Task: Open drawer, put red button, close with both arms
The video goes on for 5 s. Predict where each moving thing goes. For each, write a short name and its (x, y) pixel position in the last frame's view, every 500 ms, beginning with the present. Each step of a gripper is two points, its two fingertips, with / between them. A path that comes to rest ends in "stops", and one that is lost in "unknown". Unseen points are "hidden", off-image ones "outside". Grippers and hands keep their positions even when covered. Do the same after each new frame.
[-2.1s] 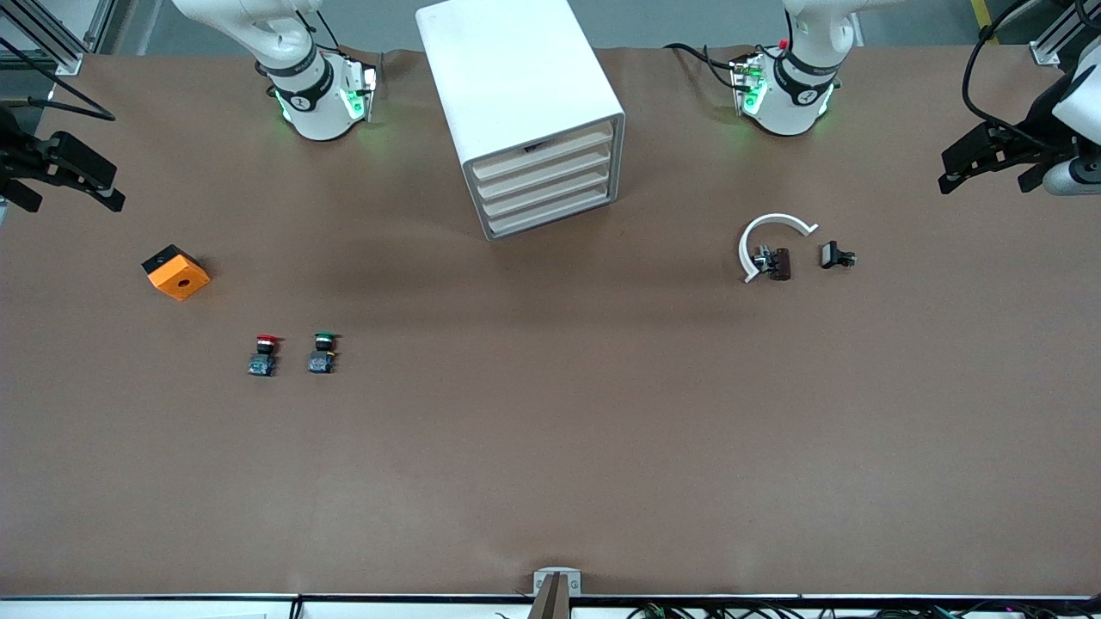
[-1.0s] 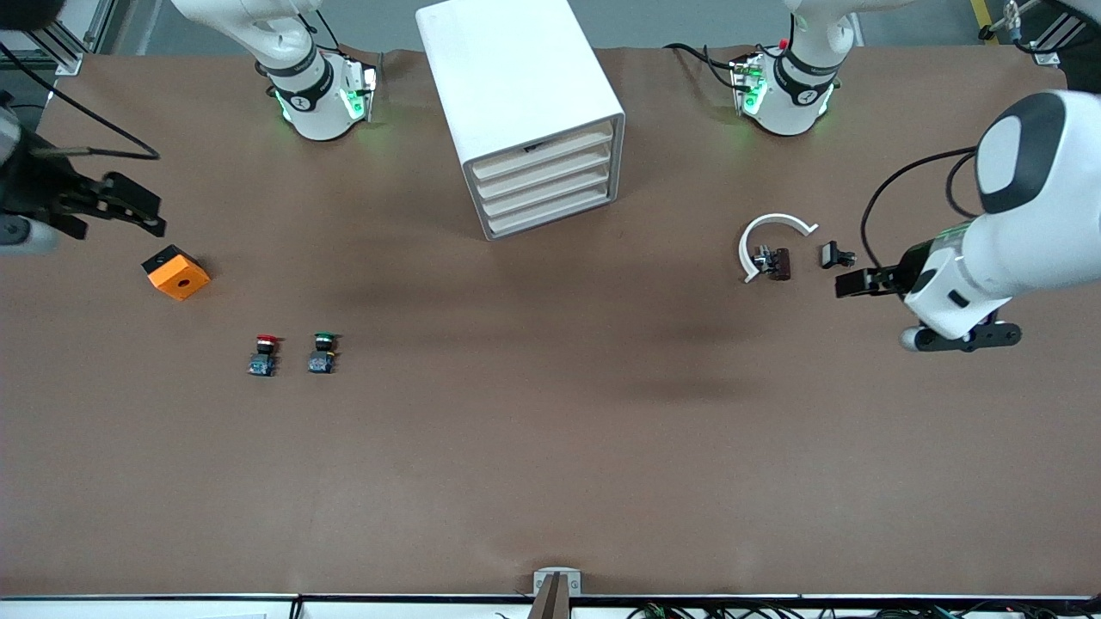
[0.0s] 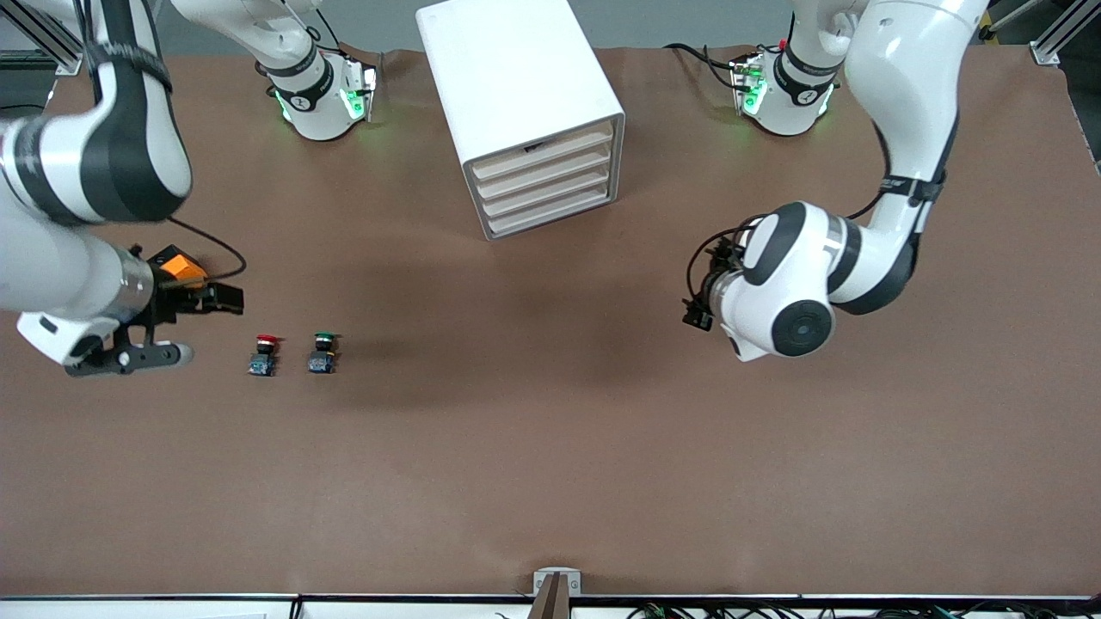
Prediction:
red push button: (263, 356) (263, 356) (263, 356) (263, 356) (263, 356) (263, 356) (263, 356) (263, 353) (264, 341) (277, 298) (325, 226)
white cabinet drawer: (530, 131) (530, 131) (530, 131) (530, 131) (530, 131) (534, 142) (550, 182) (560, 207) stops
robot's left gripper: (687, 300)/(708, 254) (630, 270)/(632, 226) (590, 237)/(585, 196) (569, 204)/(563, 174) (551, 184)/(547, 162) (549, 180)/(547, 174) (571, 227)/(569, 222) (586, 270)/(581, 256) (622, 330)/(607, 291) (699, 379)/(683, 330) (780, 366)/(774, 304)
robot's right gripper: (176, 316)/(237, 308) (191, 362)/(245, 350) (205, 367)/(255, 356) (216, 360)/(264, 356) (230, 363)/(276, 359) (237, 363)/(280, 360) (252, 363)/(271, 361) (251, 363)/(271, 361) (254, 347)/(274, 347) (263, 309)/(284, 311) (294, 225)/(318, 231)

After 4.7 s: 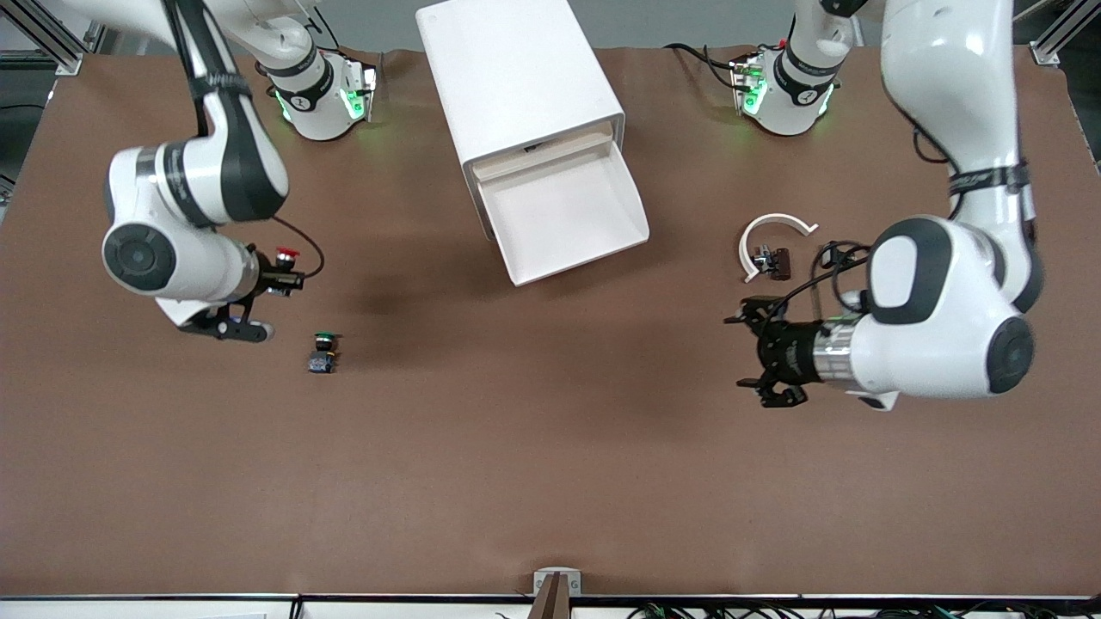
red push button: (284, 270) (360, 189) (463, 163) (547, 185) (561, 209) stops
robot's left gripper: (741, 380)/(730, 323) (804, 351)/(807, 289) (819, 311)/(854, 260) (820, 299)/(867, 259) (785, 317)/(831, 286) (719, 320)/(765, 300) (699, 316)/(745, 298) (692, 313)/(738, 294) (668, 307)/(713, 288) (632, 304)/(675, 286) (593, 278)/(635, 261)
robot's right gripper: (271, 275)/(294, 278) (336, 194)/(359, 204) (457, 144)/(477, 158) (533, 175)/(546, 193) (546, 199)/(557, 217) (551, 199)/(562, 217) (549, 196)/(565, 220) (550, 180)/(578, 221) (549, 148)/(582, 191) (481, 117)/(536, 145) (358, 130)/(422, 141)

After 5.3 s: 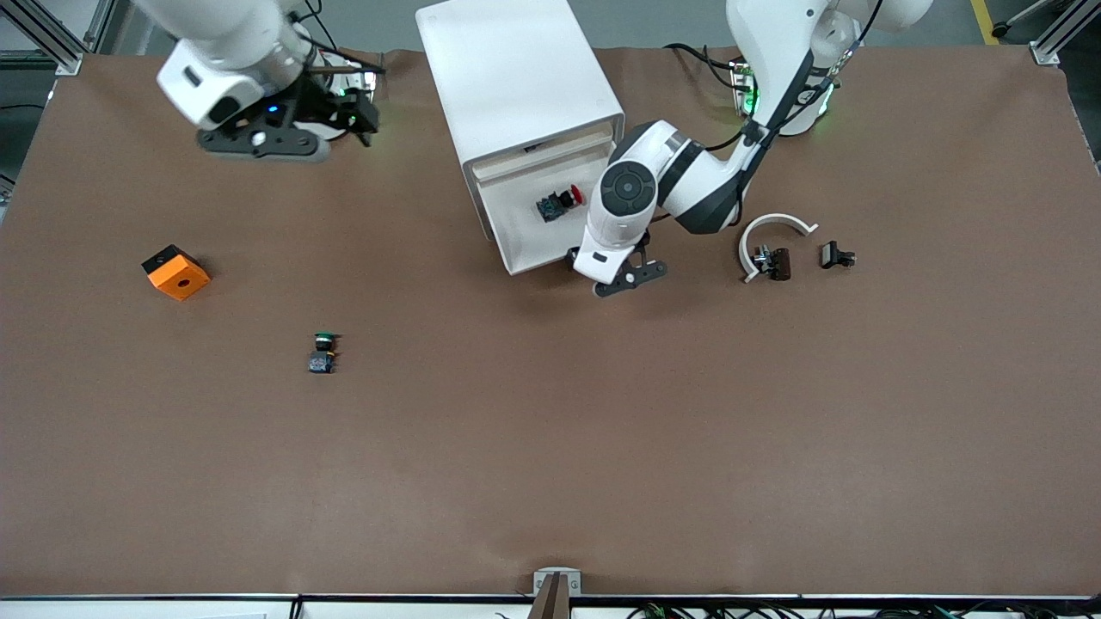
red push button: (559, 203) (547, 175) hidden hidden hidden hidden hidden hidden hidden hidden hidden
white cabinet drawer: (557, 199) (540, 159) (531, 134) stops
robot's left gripper: (581, 266)/(623, 250) (550, 227)/(591, 213) (539, 208)/(580, 193) (538, 209)/(579, 193) (602, 311)/(642, 286) (727, 359)/(768, 325) (850, 330)/(897, 293) (901, 286)/(955, 252) (976, 228)/(1046, 207) (978, 197)/(1053, 186) (946, 181)/(1018, 175)
robot's right gripper: (299, 138)/(365, 140) (203, 186)/(266, 179) (136, 197)/(205, 189) (116, 184)/(187, 176) (55, 164)/(127, 154) (48, 185)/(124, 174) (72, 242)/(146, 230) (88, 254)/(159, 243) (82, 259)/(154, 248) (76, 256)/(148, 246) (55, 239)/(131, 229)

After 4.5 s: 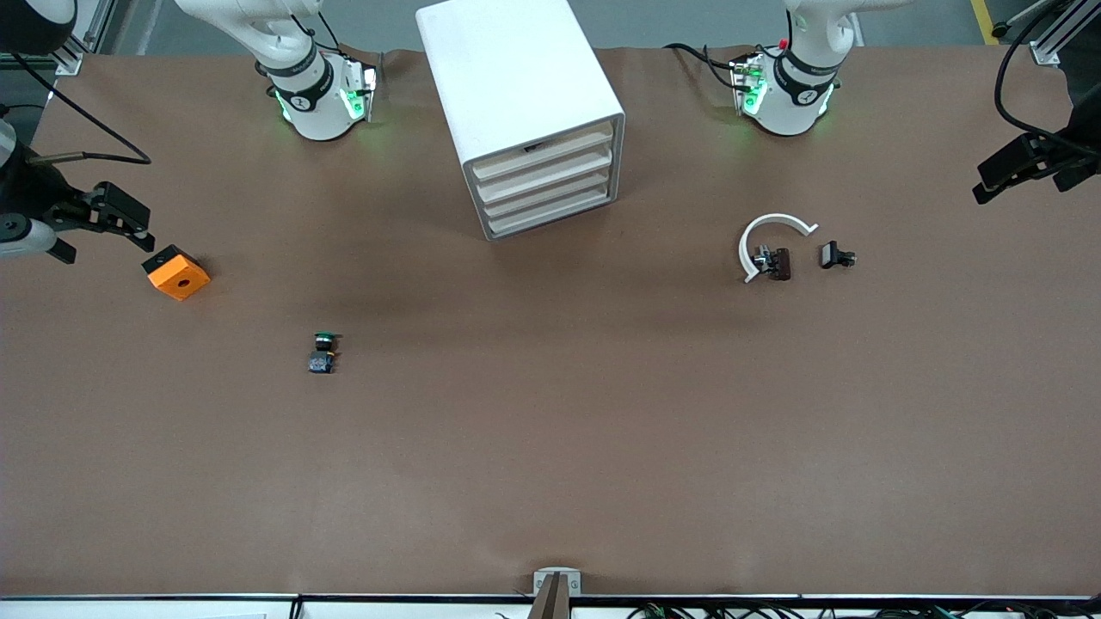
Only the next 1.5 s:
robot's left gripper: (978, 197)/(1053, 186) (946, 181)/(1019, 175) (937, 180)/(1009, 174) (933, 186)/(1005, 183)
robot's right gripper: (76, 257)/(149, 246) (55, 240)/(131, 229) (56, 222)/(132, 211) (56, 222)/(132, 211)

